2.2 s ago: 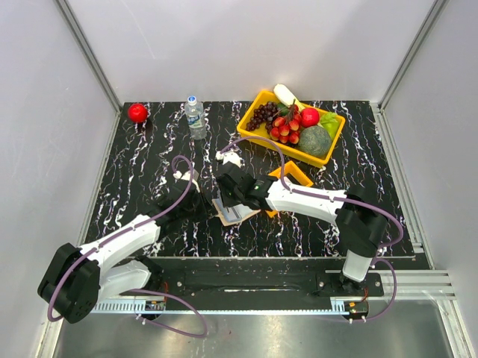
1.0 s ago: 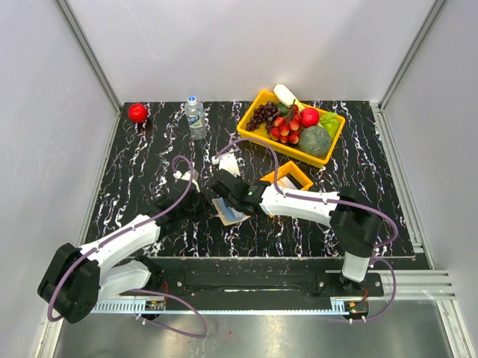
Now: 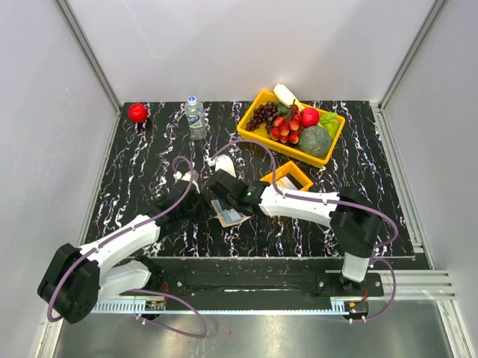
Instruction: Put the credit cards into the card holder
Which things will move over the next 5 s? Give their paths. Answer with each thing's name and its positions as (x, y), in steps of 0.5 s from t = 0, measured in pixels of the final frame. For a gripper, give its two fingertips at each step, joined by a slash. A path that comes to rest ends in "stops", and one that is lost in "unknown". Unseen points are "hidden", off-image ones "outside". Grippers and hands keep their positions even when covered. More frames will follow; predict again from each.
grey credit card with black stripe: (229, 210) hidden hidden hidden hidden (239, 205) (237, 207) (236, 207) stops
robot's left gripper: (215, 213)/(215, 213) (215, 212)/(215, 212) (215, 212)/(215, 212) (215, 213)/(215, 213) (208, 220)/(208, 220) (207, 217)/(207, 217) stops
robot's right gripper: (225, 198)/(225, 198) (222, 200)/(222, 200) (227, 197)/(227, 197) (239, 191)/(239, 191) (244, 195)/(244, 195) (235, 198)/(235, 198) (236, 205)/(236, 205) (234, 206)/(234, 206) stops

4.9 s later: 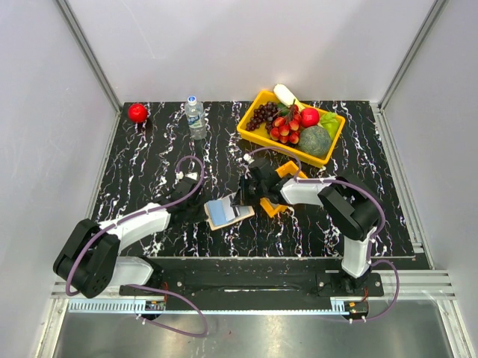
grey credit card with black stripe: (233, 207) (234, 207) (232, 209) (231, 211) (230, 214) (228, 215) (225, 216) stops
robot's right gripper: (232, 205)/(232, 205) (233, 207)/(233, 207) (232, 209)/(232, 209) (230, 212)/(231, 212) (230, 217)/(235, 217) (230, 219)/(231, 219) (224, 221)/(229, 221) (224, 217)/(230, 217) (220, 218)/(226, 218) (227, 208)/(234, 207) (269, 182)/(277, 182)

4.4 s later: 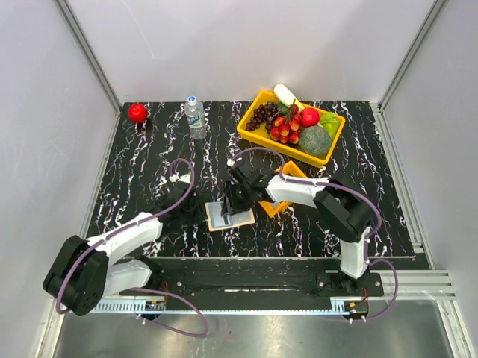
robot's right gripper: (223, 214)/(230, 213) (262, 178)/(270, 178) (273, 190)/(283, 188) (275, 189)/(277, 188) (277, 188)/(277, 188) (274, 189)/(278, 188) (272, 191)/(272, 191) (263, 192)/(263, 192) (257, 199)/(259, 198) (258, 198)/(262, 197) (256, 196)/(260, 195)

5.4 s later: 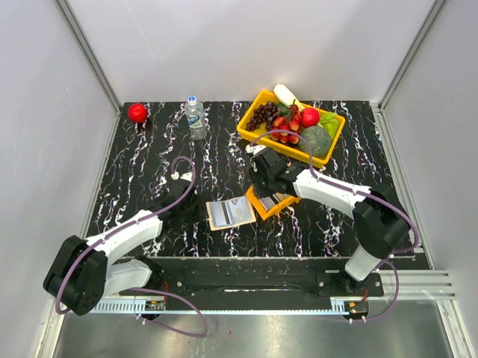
silver printed credit card: (272, 197) (272, 197) (272, 197) (272, 196) (272, 196) (271, 197) (269, 198) (269, 198) (268, 198) (265, 200) (261, 202)
robot's right gripper: (256, 193)/(260, 192) (255, 193)/(256, 193) (261, 186)/(261, 186) (255, 194)/(257, 193) (261, 183)/(267, 181) (266, 191)/(272, 190) (263, 192)/(265, 192) (260, 192)/(265, 192) (265, 190)/(273, 190) (262, 198)/(264, 198) (252, 200)/(255, 200)

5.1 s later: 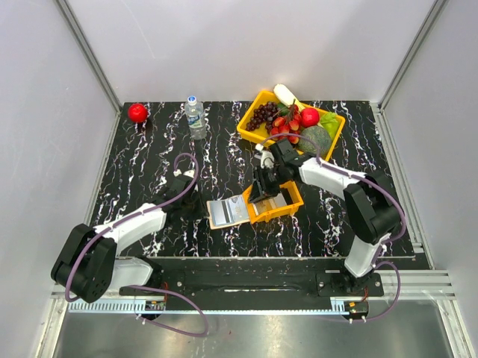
robot's right gripper: (249, 202)/(253, 202) (245, 202)/(251, 200) (261, 188)/(269, 187) (265, 197)/(271, 197) (266, 194)/(266, 194) (275, 190)/(275, 190) (283, 187)/(283, 187) (267, 186)/(267, 186) (274, 187)/(274, 187) (276, 189)/(276, 189) (267, 186)/(267, 186)

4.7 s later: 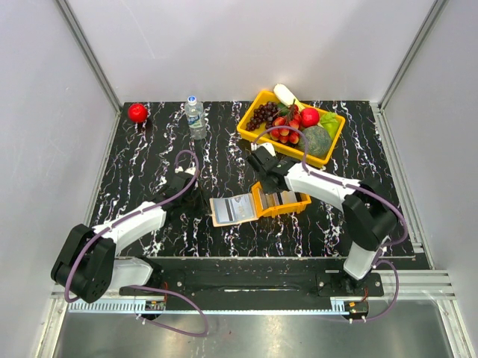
robot's right gripper: (272, 188)/(272, 188) (267, 187)/(267, 187) (274, 194)/(274, 194) (273, 191)/(286, 188) (269, 196)/(281, 192) (279, 189)/(279, 189) (278, 184)/(278, 184) (277, 191)/(283, 190) (275, 192)/(282, 190) (272, 191)/(272, 191) (263, 192)/(263, 192)

